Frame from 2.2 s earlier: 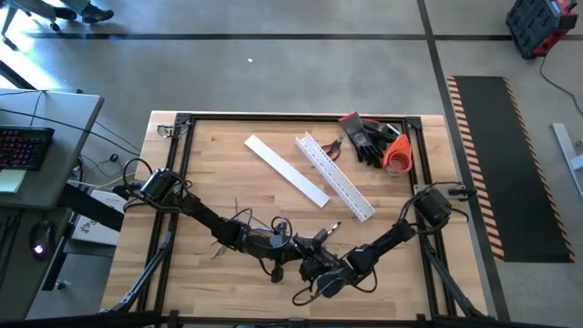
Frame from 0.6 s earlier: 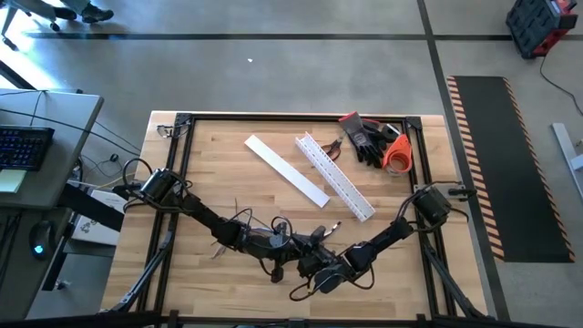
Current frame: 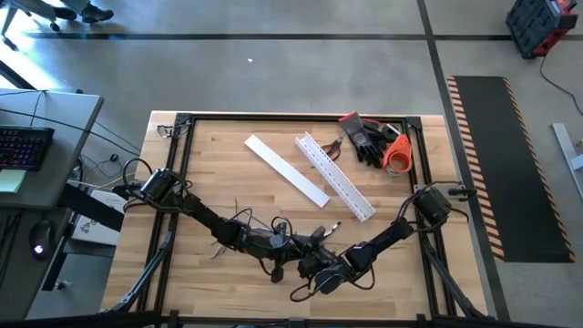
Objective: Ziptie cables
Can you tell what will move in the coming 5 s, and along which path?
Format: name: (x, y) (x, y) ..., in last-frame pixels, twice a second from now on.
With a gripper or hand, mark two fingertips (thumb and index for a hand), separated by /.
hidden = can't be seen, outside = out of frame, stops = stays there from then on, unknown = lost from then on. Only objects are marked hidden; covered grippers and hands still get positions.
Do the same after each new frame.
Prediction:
robot's left gripper: (304, 257)/(304, 257) (304, 256)/(304, 256) (305, 253)/(305, 253) (300, 246)/(300, 246) (300, 250)/(300, 250) (300, 250)/(300, 250) (301, 249)/(301, 249) (299, 255)/(299, 255) (294, 258)/(294, 259) (291, 261)/(291, 264) (290, 266)/(290, 266)

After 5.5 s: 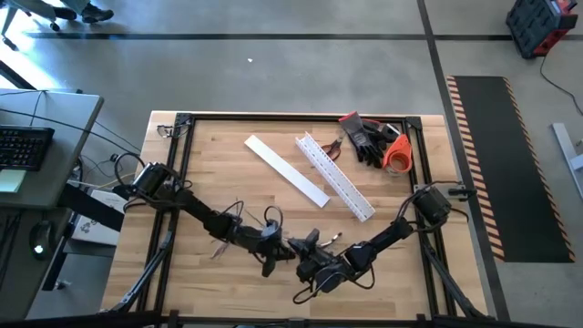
cable bundle: (277, 242) (277, 242) (277, 244) (277, 245) (277, 240) (276, 232) (274, 226) stops
black zip tie: (289, 244) (286, 243) (289, 246) (291, 246) (292, 238) (293, 228) (294, 221) (292, 223) (291, 223) stops
white plastic duct cover: (287, 170) (287, 170) (287, 170) (287, 170) (287, 170) (286, 169) (278, 162) stops
human hand: outside outside outside outside outside outside outside (533, 166)/(535, 177) (482, 151)/(487, 161) outside outside
robot's left gripper: (295, 256)/(295, 256) (294, 255)/(294, 255) (290, 257)/(290, 257) (297, 257)/(297, 257) (299, 253)/(299, 253) (305, 234)/(305, 234) (305, 227)/(305, 227) (305, 233)/(306, 234) (300, 231)/(301, 239) (291, 231)/(291, 241) (274, 229)/(271, 239)
robot's right gripper: (288, 242)/(288, 242) (287, 242)/(287, 242) (292, 244)/(292, 235) (311, 262)/(309, 249) (314, 251)/(313, 248) (312, 215)/(311, 214) (313, 218)/(312, 212) (318, 223)/(319, 218) stops

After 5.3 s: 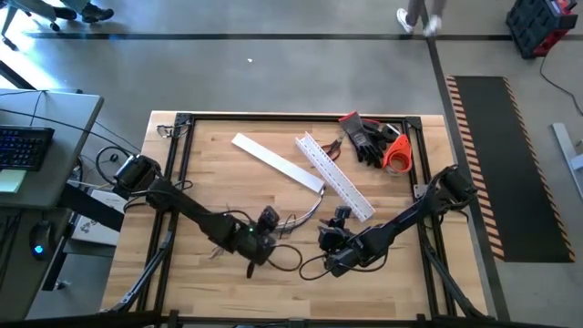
black zip tie: (287, 225) (288, 225) (291, 226) (298, 230) (303, 233) stops
robot's left gripper: (278, 222)/(273, 228) (291, 227)/(284, 232) (295, 235)/(295, 235) (308, 240)/(307, 241) (313, 235)/(313, 236) (313, 235)/(313, 236) (311, 232)/(310, 235) (310, 230)/(307, 237) (312, 234)/(309, 241) (310, 236)/(309, 237) (304, 229)/(304, 229)
robot's right gripper: (319, 225)/(320, 220) (319, 226)/(320, 221) (324, 229)/(325, 224) (327, 241)/(328, 236) (315, 246)/(317, 237) (312, 242)/(313, 238) (313, 237)/(313, 237) (315, 237)/(315, 237) (313, 241)/(313, 241) (313, 241)/(313, 241) (326, 238)/(326, 238)

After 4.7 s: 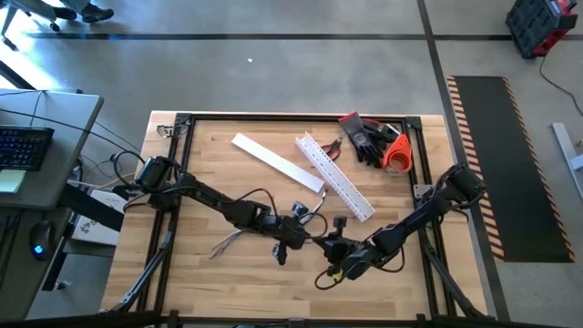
black zip tie: (308, 234) (305, 230) (305, 230) (306, 230) (307, 229) (307, 229) (307, 228) (309, 228) (317, 230) (324, 231) (324, 232)
robot's left gripper: (309, 234)/(309, 234) (305, 229)/(305, 229) (306, 230)/(306, 230) (306, 231)/(306, 231) (302, 226)/(302, 226) (302, 225)/(302, 225) (302, 226)/(302, 226) (303, 226)/(303, 226) (299, 221)/(299, 221) stops
robot's right gripper: (314, 240)/(314, 240) (325, 239)/(325, 239) (310, 238)/(312, 229) (307, 233)/(307, 232) (319, 240)/(319, 240) (321, 245)/(322, 244) (306, 233)/(308, 224) (307, 229)/(307, 228) (337, 237)/(337, 237) (358, 246)/(358, 246) (325, 239)/(328, 230)

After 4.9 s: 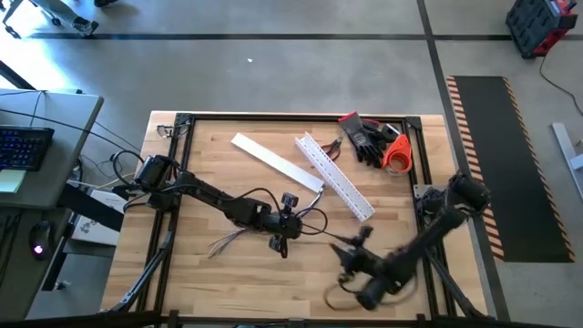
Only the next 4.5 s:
cable bundle: (274, 221) (274, 222) (274, 222) (274, 223) (275, 225) (281, 229) (281, 229) (278, 233) (285, 245) (291, 247)
black zip tie: (324, 231) (323, 233) (323, 235) (324, 237) (326, 244) (319, 260) (317, 267) (313, 274) (312, 288) (312, 290)
robot's left gripper: (299, 222)/(299, 222) (302, 223)/(302, 223) (303, 223)/(303, 224) (301, 223)/(301, 224) (301, 223)/(301, 223) (299, 229)/(297, 236) (291, 232)/(290, 239) (277, 235)/(276, 241) (277, 237)/(276, 243) (275, 232)/(276, 238)
robot's right gripper: (330, 242)/(333, 235) (306, 232)/(307, 223) (306, 227)/(306, 226) (326, 238)/(326, 238) (333, 244)/(333, 243) (330, 250)/(332, 237) (309, 230)/(307, 220) (315, 246)/(315, 246) (326, 254)/(325, 244) (337, 198)/(342, 187)

